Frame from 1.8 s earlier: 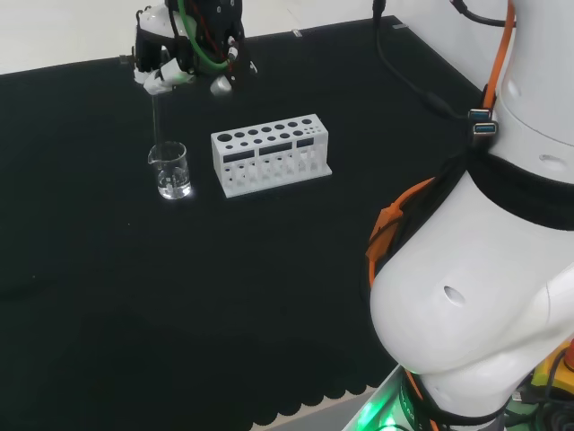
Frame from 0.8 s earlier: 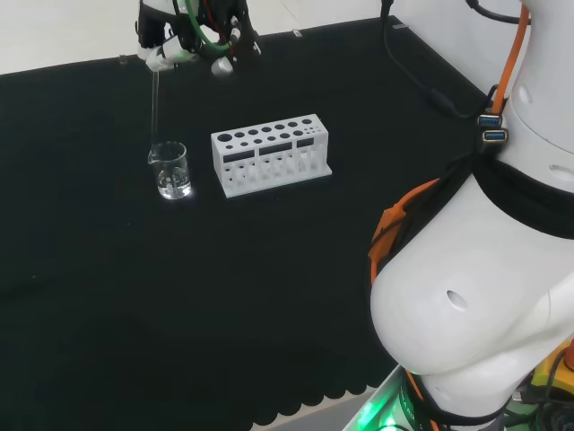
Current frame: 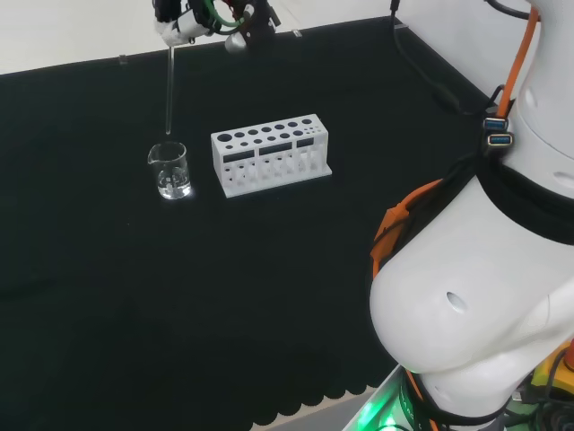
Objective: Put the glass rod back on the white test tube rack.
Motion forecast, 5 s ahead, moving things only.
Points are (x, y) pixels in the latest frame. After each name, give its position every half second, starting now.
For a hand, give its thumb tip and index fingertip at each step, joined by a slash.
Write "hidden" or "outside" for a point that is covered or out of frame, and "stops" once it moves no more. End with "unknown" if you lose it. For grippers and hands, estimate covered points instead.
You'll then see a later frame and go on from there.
glass rod: (170, 82) (183, 66) (193, 54) (209, 45) (228, 38) (253, 35) (275, 35) (280, 44) (285, 53) (287, 62) (280, 70)
five-fingered robot hand: (171, 40)/(161, 29) (184, 22)/(175, 12) (195, 10)/(186, 0) (213, 4)/(204, 0) (232, 0)/(223, 0) (259, 0)/(250, 0) (281, 1)/(273, 0) (286, 7)/(277, 3) (290, 13)/(282, 5) (293, 20)/(284, 9) (284, 28)/(275, 17)

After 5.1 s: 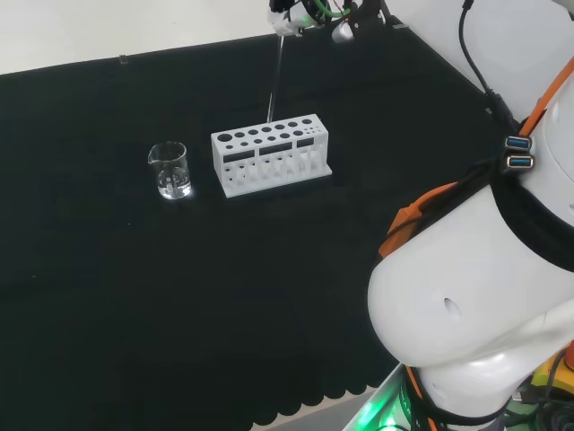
glass rod: (278, 72) (274, 75) (278, 77) (280, 82) (278, 84) (280, 86) (279, 88) (276, 90) (279, 87) (280, 88) (278, 96)
five-fingered robot hand: (283, 30)/(274, 19) (280, 34)/(272, 23) (285, 36)/(277, 26) (286, 42)/(278, 31) (284, 44)/(276, 33) (286, 45)/(277, 35) (284, 48)/(276, 37) (281, 50)/(273, 40) (284, 47)/(276, 37) (286, 47)/(278, 37) (283, 55)/(275, 44)

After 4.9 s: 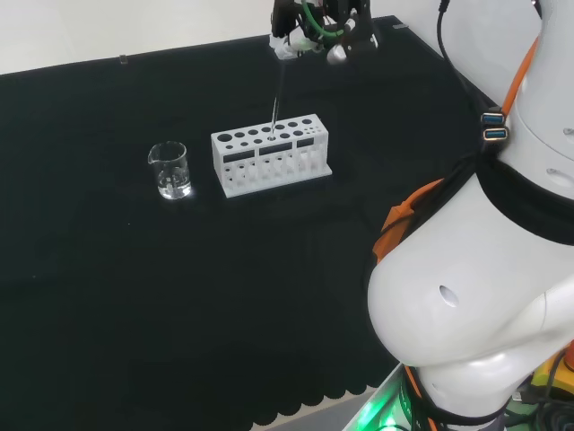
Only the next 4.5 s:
glass rod: (279, 94) (275, 101) (273, 107) (271, 113) (269, 119) stops
five-fingered robot hand: (283, 54)/(275, 43) (280, 60)/(272, 49) (276, 67)/(268, 56) (272, 73)/(263, 63) (268, 80)/(259, 70) (268, 85)/(259, 73) (267, 85)/(257, 68) (271, 75)/(256, 46) (279, 61)/(264, 27) (284, 51)/(269, 17)

